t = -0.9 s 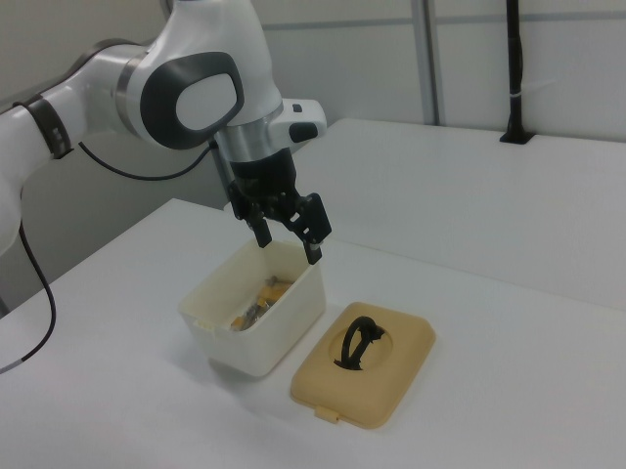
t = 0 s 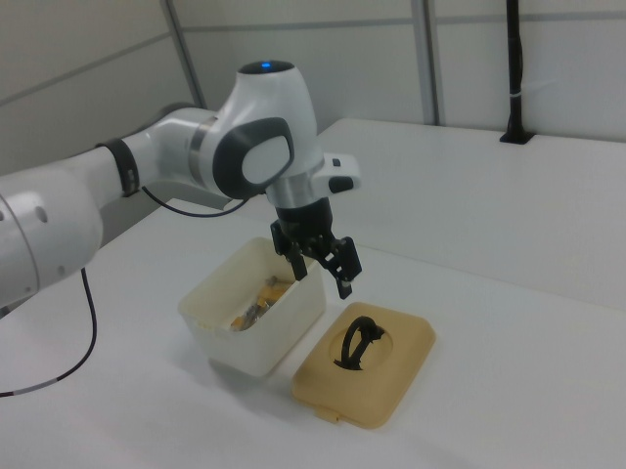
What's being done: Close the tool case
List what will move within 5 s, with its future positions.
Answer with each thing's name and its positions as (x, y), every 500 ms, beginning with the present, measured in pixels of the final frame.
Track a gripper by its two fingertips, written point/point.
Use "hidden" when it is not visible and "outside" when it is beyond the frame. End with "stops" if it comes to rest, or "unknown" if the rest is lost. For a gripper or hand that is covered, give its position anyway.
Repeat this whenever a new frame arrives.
tan lid with black handle: (363, 364) (363, 364) (363, 364) (363, 364) (363, 364) (361, 356) (358, 335) (343, 313) (311, 295) (278, 288) (257, 283)
gripper: (345, 295)/(304, 279) (362, 315)/(324, 299) (369, 330)/(332, 315) (371, 341)/(337, 327) (367, 349)/(345, 340) (357, 344)/(353, 342) (355, 320)/(351, 318) (335, 288)/(330, 286) (298, 271)/(294, 270) (265, 264)/(261, 262) (244, 265)/(240, 264)

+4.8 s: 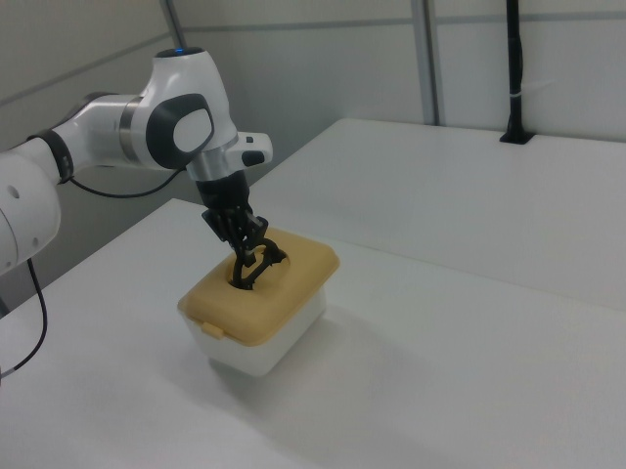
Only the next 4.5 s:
tan lid with black handle: (259, 284) (254, 282) (249, 280) stops
gripper: (252, 264)/(248, 263) (246, 267)/(242, 266) (237, 261)/(233, 260) (240, 262)/(226, 257) (241, 258)/(211, 250) (247, 241)/(209, 232) (306, 263)/(265, 249) (328, 265)/(284, 249) (323, 268)/(279, 252) (338, 273)/(292, 256)

